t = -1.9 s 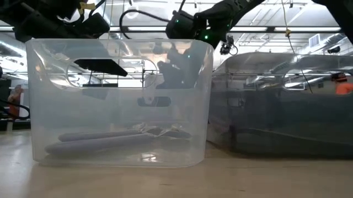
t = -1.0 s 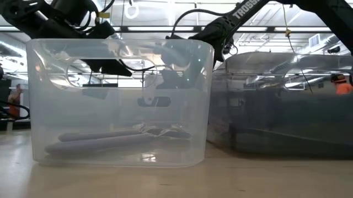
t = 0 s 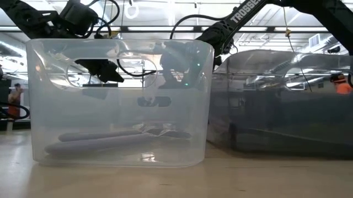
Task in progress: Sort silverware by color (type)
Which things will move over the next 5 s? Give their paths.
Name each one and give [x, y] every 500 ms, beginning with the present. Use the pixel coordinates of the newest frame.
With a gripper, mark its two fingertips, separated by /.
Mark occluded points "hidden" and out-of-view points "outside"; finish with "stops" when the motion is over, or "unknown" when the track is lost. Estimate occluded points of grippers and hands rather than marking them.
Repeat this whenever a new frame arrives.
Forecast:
robot's left gripper: [120, 77]/[123, 80] [121, 77]/[124, 80] [131, 79]/[131, 79] [132, 78]/[132, 78] [132, 78]/[132, 77] [132, 78]/[132, 77] [132, 78]/[132, 77] [132, 78]/[132, 77] [132, 77]/[132, 77] [133, 77]/[132, 76] [139, 60]/[139, 57]
robot's right gripper: [178, 131]/[182, 131] [179, 126]/[181, 126] [170, 83]/[172, 84] [168, 72]/[169, 72] [171, 93]/[174, 93] [178, 113]/[184, 113] [190, 128]/[195, 128] [200, 135]/[201, 135] [199, 126]/[201, 126] [186, 109]/[188, 110] [163, 66]/[165, 67]

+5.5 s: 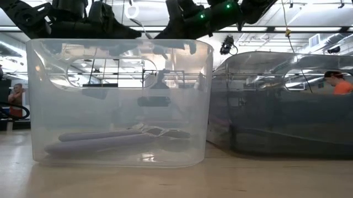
gray-handled spoon: [150, 38] [144, 24] [144, 21] [144, 21] [144, 26] [145, 47] [146, 46] [138, 32] [130, 41] [127, 58] [120, 76]
robot's left gripper: [143, 41]/[141, 34] [143, 25]/[141, 16] [148, 18]/[145, 8] [148, 14]/[147, 10] [149, 17]/[148, 16] [152, 39]/[151, 38] [156, 50]/[156, 49] [153, 24]/[153, 20] [145, 41]/[146, 37] [155, 50]/[157, 46] [150, 75]/[153, 72]
robot's right gripper: [153, 42]/[155, 44] [149, 31]/[150, 33] [147, 26]/[149, 28] [147, 25]/[149, 27] [148, 27]/[151, 31] [164, 41]/[171, 47] [196, 71]/[203, 70] [209, 76]/[215, 73] [214, 66]/[217, 62] [225, 64]/[225, 59] [230, 70]/[230, 65]

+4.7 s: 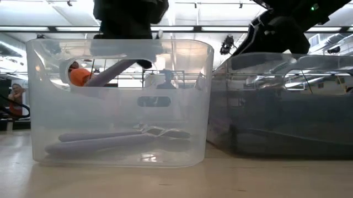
gray-handled spoon: [125, 63] [116, 84] [109, 112] [113, 131] stops
robot's left gripper: [151, 65]/[153, 62] [150, 85]/[153, 82] [142, 109]/[148, 104] [168, 71]/[175, 60] [167, 90]/[176, 87] [149, 104]/[160, 105] [147, 121]/[159, 122] [146, 131]/[156, 132] [147, 134]/[147, 134] [150, 124]/[151, 124] [161, 115]/[162, 115]
robot's right gripper: [229, 68]/[229, 63] [231, 71]/[230, 67] [233, 73]/[231, 69] [234, 75]/[232, 70] [235, 76]/[233, 71] [236, 77]/[234, 72] [238, 78]/[235, 73] [238, 78]/[235, 73] [240, 78]/[237, 73] [240, 77]/[237, 72] [240, 69]/[239, 65]

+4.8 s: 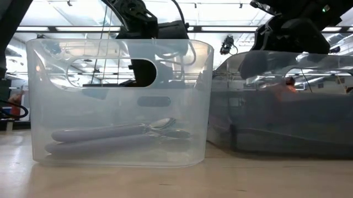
iridescent teal and purple spoon: hidden hidden hidden [212, 26] [220, 7] [223, 1] [224, 2] [231, 8] [240, 14] [250, 25] [261, 45]
robot's left gripper: [156, 117]/[156, 117] [166, 100]/[166, 100] [195, 57]/[195, 57] [215, 22]/[216, 21] outside outside outside outside [204, 17]/[213, 8] [185, 37]/[192, 34] [169, 46]/[172, 47]
robot's right gripper: [240, 77]/[238, 72] [247, 61]/[248, 56] [242, 39]/[243, 38] [240, 14]/[240, 20] [225, 1]/[224, 12] outside outside outside/[221, 1] [226, 6]/[226, 6] [227, 19]/[227, 20] [234, 37]/[234, 38]

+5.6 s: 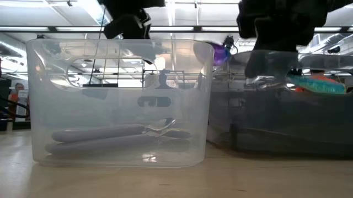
iridescent teal and purple spoon: [274, 70] [282, 84] [287, 97] [287, 93] [287, 115] [287, 135] stops
robot's left gripper: [154, 58]/[152, 62] [151, 70]/[148, 73] [134, 54]/[133, 51] [124, 50]/[123, 45] [121, 52]/[120, 46] [121, 50]/[119, 42] [120, 47]/[119, 38] [109, 49]/[107, 40] [101, 50]/[100, 43] [99, 48]/[98, 41] [91, 35]/[89, 28]
robot's right gripper: [246, 74]/[247, 75] [255, 93]/[256, 94] [259, 100]/[259, 101] [258, 101]/[259, 103] [251, 97]/[253, 100] [239, 76]/[242, 83] [225, 55]/[225, 55] [226, 32]/[226, 32] [248, 38]/[248, 38] [265, 44]/[265, 45] [267, 47]/[267, 47]

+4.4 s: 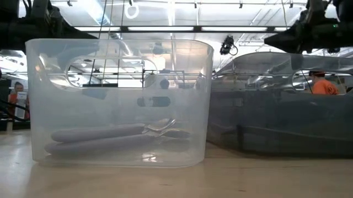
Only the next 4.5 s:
robot's left gripper: [99, 48]/[98, 41] [94, 41]/[93, 34] [79, 17]/[75, 11] stops
robot's right gripper: [263, 42]/[263, 42] [267, 48]/[267, 48] stops

